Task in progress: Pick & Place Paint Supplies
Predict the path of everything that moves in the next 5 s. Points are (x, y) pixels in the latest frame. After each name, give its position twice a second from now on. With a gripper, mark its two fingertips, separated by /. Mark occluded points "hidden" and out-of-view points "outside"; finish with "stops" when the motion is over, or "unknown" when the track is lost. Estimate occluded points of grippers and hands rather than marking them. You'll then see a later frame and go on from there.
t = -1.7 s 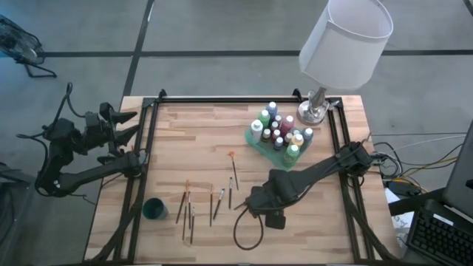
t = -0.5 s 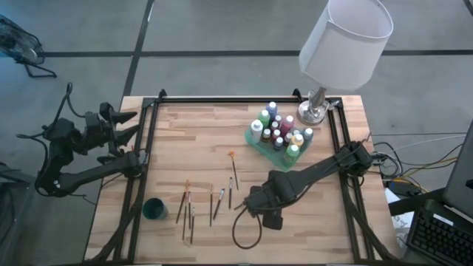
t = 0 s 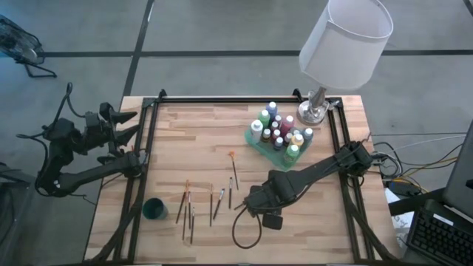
robot's right gripper: (271, 206)/(272, 200) (271, 206)/(272, 200) (271, 206)/(272, 200) (268, 178)/(270, 172) (265, 143)/(267, 137) (267, 133)/(269, 128) (270, 137)/(272, 132) (273, 140)/(274, 135) (269, 145)/(271, 140) stops

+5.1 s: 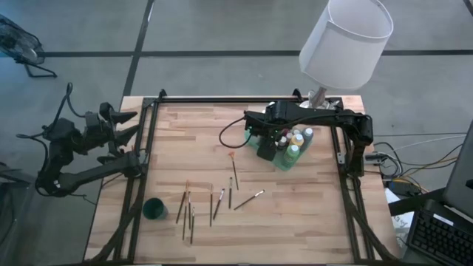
robot's right gripper: (267, 146)/(270, 138) (268, 145)/(271, 138) (269, 141)/(272, 133) (270, 140)/(273, 132) (272, 136)/(276, 127) (268, 142)/(270, 134) (270, 162)/(270, 155) (275, 182)/(273, 177) (267, 192)/(264, 185) (265, 195)/(262, 188) (264, 193)/(263, 191)

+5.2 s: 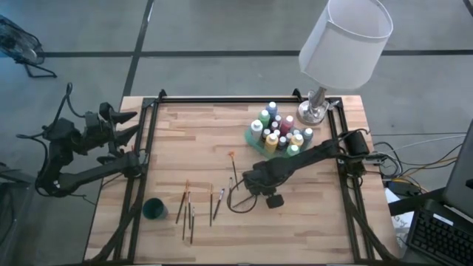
black-handled paintbrush: (248, 199) (250, 197) (240, 181) (231, 164) (223, 151) (224, 151) (224, 150) (224, 148) (223, 147) (224, 147) (197, 120)
robot's left gripper: (146, 112)/(150, 124) (146, 112)/(150, 124) (146, 112)/(150, 124) (143, 106)/(144, 116) (179, 117)/(176, 118) (212, 122)/(209, 123) (230, 130)/(226, 130) (234, 136)/(231, 136) (233, 136)/(232, 135) (233, 134)/(232, 134) (205, 105)/(205, 105)
robot's right gripper: (264, 193)/(264, 192) (265, 190)/(265, 190) (261, 182)/(261, 182) (240, 153)/(240, 153) (240, 130)/(240, 130) (239, 131)/(239, 131) (239, 130)/(239, 130) (238, 126)/(238, 126) (238, 126)/(238, 126) (238, 126)/(238, 126) (261, 119)/(261, 119)

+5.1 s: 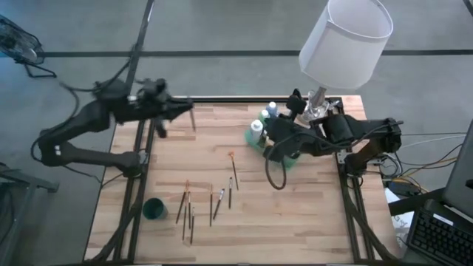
black-handled paintbrush: (192, 115) (178, 143) (165, 168) (156, 182) (152, 193) (155, 199) (158, 206) (158, 208) stops
robot's left gripper: (194, 102)/(194, 103) (176, 132)/(176, 132) (168, 166)/(168, 167) (149, 189)/(148, 190) (154, 197)/(154, 198) (155, 204)/(154, 205) (159, 208)/(158, 209) (159, 210)/(158, 211) (160, 207)/(155, 215) (150, 180)/(145, 190) (130, 126)/(130, 136)
robot's right gripper: (265, 120)/(265, 120) (261, 120)/(261, 120) (253, 116)/(253, 116) (253, 109)/(253, 109) (254, 108)/(254, 108) (256, 100)/(256, 100) (255, 101)/(255, 101) (255, 101)/(255, 101) (255, 101)/(255, 101) (250, 104)/(250, 104) (250, 104)/(250, 104)

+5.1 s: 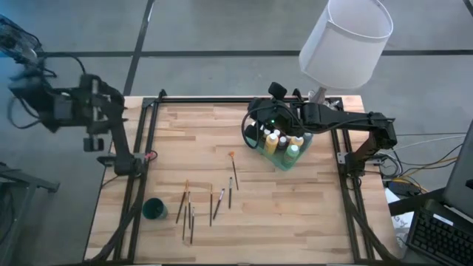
robot's left gripper: (127, 124)/(127, 135) (115, 120)/(116, 133) (189, 142)/(191, 153) (185, 163)/(185, 172) (173, 188)/(173, 195) (155, 193)/(159, 198) (146, 194)/(152, 201) (151, 195)/(155, 205) (153, 196)/(156, 206) (153, 198)/(156, 206) (155, 203)/(155, 203)
robot's right gripper: (250, 104)/(250, 104) (249, 106)/(249, 106) (245, 108)/(245, 108) (245, 113)/(245, 113) (244, 113)/(244, 113) (240, 119)/(240, 119) stops

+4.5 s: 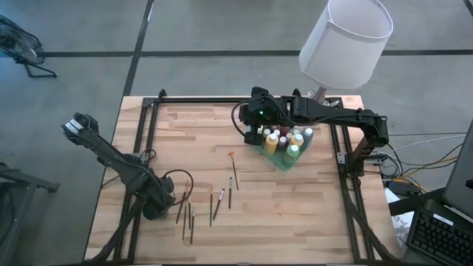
black-handled paintbrush: (159, 210) (163, 206) (171, 198) (189, 173) (203, 157) (204, 159) stops
dark green cup: (155, 209) (160, 205) (167, 197) (187, 173) (200, 157) (201, 159) stops
robot's left gripper: (154, 198)/(156, 205) (155, 203)/(155, 204) (163, 192)/(163, 192) (184, 165)/(184, 166) (199, 148)/(199, 148) (201, 150)/(201, 150) (201, 154)/(201, 154) (199, 154)/(200, 155) (199, 152)/(201, 156) (199, 144)/(200, 150) (197, 126)/(201, 132)
robot's right gripper: (241, 116)/(241, 116) (241, 116)/(241, 116) (242, 115)/(242, 115) (249, 116)/(249, 116) (267, 115)/(267, 115) stops

